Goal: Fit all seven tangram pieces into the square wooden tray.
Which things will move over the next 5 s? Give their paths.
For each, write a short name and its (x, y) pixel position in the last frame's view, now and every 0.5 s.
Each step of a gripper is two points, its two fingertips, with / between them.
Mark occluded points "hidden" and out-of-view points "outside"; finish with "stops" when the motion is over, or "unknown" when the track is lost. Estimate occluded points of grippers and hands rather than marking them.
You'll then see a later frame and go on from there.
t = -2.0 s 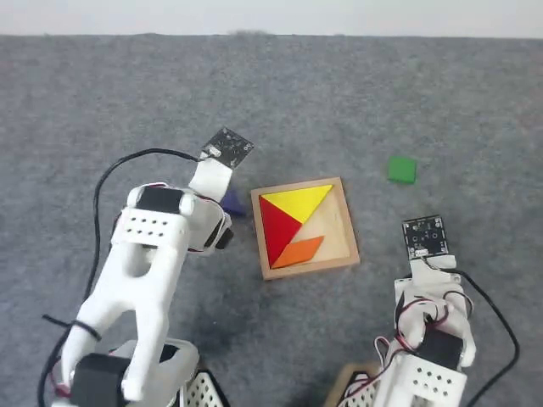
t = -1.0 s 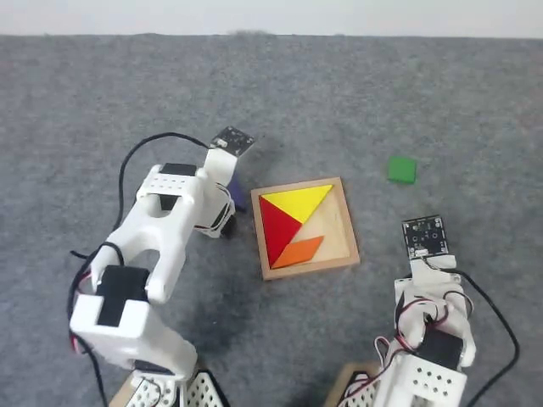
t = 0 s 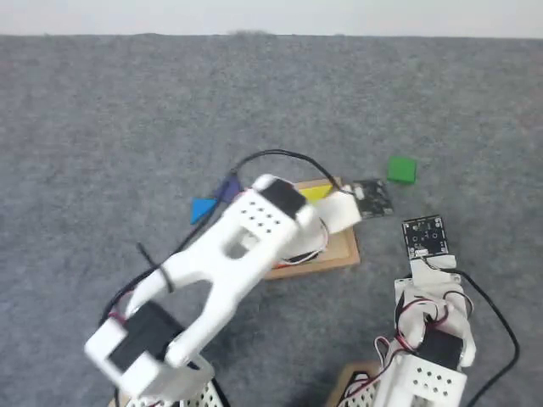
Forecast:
left gripper: (290, 227)/(298, 245) (300, 228)/(307, 246) (294, 224)/(302, 241) (295, 219)/(304, 235) (296, 217)/(307, 231) (296, 217)/(308, 230) (295, 217)/(307, 231) (297, 221)/(309, 235) (270, 217)/(283, 227) (221, 205)/(237, 210) (172, 193)/(191, 193)

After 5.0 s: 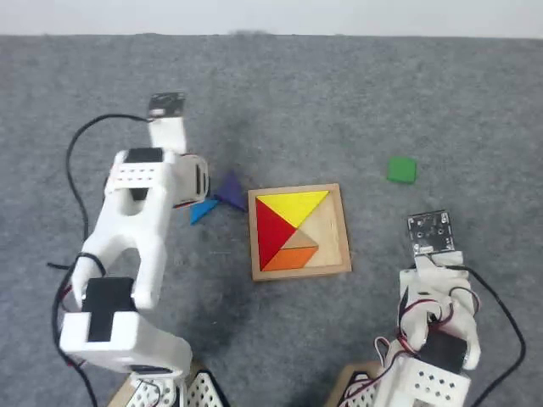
green square: (402, 170) (402, 170) hidden (399, 169) (384, 162) (370, 151) hidden hidden hidden hidden (317, 227)
right gripper: (421, 270)/(431, 268) (417, 208)/(435, 206) (384, 166)/(415, 162) (380, 169)/(412, 168) (370, 161)/(398, 160) (340, 186)/(365, 176) (312, 239)/(333, 222) (307, 239)/(327, 221) (306, 237)/(328, 218) (327, 241)/(350, 225) (379, 252)/(400, 242)

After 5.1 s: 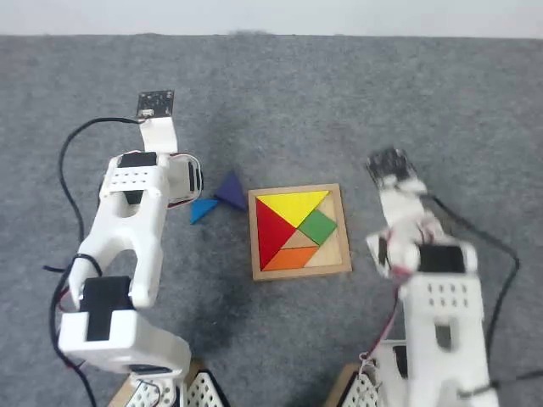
small blue triangle: (201, 209) (201, 209) (201, 209) (201, 209) (197, 211) hidden hidden hidden (331, 206) (330, 201) hidden
left gripper: (167, 193)/(186, 192) (197, 188)/(216, 191) (196, 194)/(221, 201) (188, 197)/(212, 207) (187, 200)/(208, 212) (221, 199)/(241, 208) (264, 197)/(283, 202) (306, 195)/(325, 196) (320, 198)/(339, 199) (317, 195)/(348, 193) (326, 201)/(356, 202)
right gripper: (389, 254)/(411, 245) (400, 278)/(417, 273) stops

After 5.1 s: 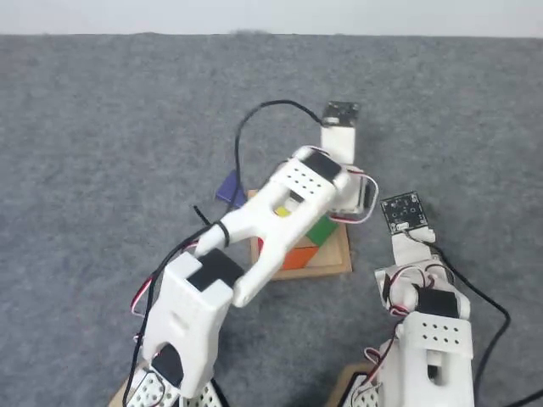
purple triangle: (232, 192) (232, 192) (232, 192) (232, 192) (232, 192) (232, 192) (233, 195) (232, 199) (231, 202) (226, 205) (222, 208)
left gripper: (328, 203)/(357, 204) (328, 201)/(349, 204) (325, 191)/(344, 194) (316, 188)/(336, 192) (232, 165)/(252, 168) (212, 173)/(237, 178) (216, 190)/(246, 198) (218, 189)/(241, 197) (220, 190)/(237, 197) (219, 192)/(236, 199) (218, 194)/(235, 201)

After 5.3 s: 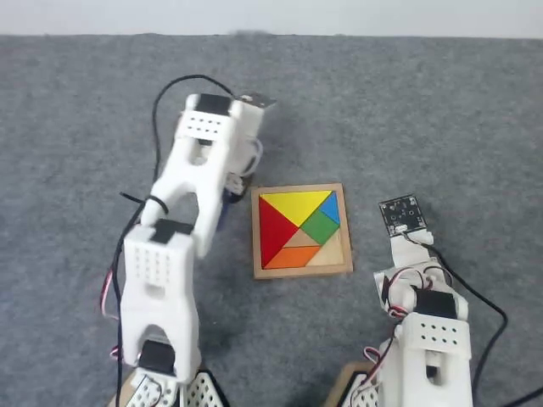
purple triangle: (219, 209) (279, 237) (310, 248) (309, 248) (305, 248) hidden hidden hidden (300, 237) (308, 238) (315, 239)
left gripper: (217, 195)/(234, 202) (282, 219)/(294, 230) (313, 235)/(324, 246) (314, 229)/(328, 242) (308, 215)/(322, 229) (300, 220)/(312, 235) (292, 231)/(302, 247) (276, 233)/(285, 248) (249, 223)/(259, 233) (271, 229)/(279, 238) (287, 231)/(295, 240)

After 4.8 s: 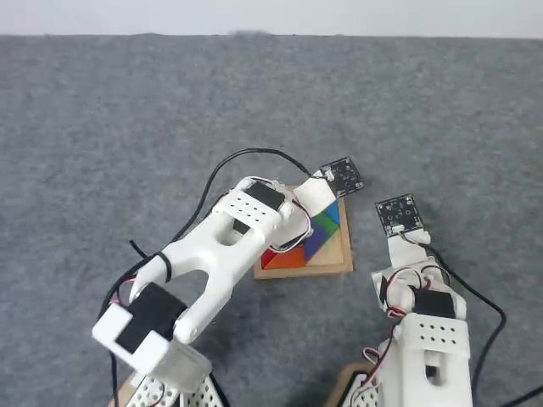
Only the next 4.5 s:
purple triangle: (312, 238) (320, 240) (329, 251) stops
left gripper: (283, 231)/(290, 240) (295, 232)/(302, 241) (302, 238)/(308, 247) (234, 142)/(245, 149) (209, 175)/(219, 181) (187, 217)/(197, 222) (173, 248)/(183, 253) (176, 254)/(185, 259) stops
right gripper: (395, 281)/(412, 276) (395, 281)/(412, 276) (395, 281)/(412, 276) (395, 281)/(412, 276) (395, 281)/(412, 276) (395, 282)/(412, 277) (395, 283)/(412, 278) (403, 282)/(419, 279) (420, 276)/(434, 276) (410, 273)/(426, 272)

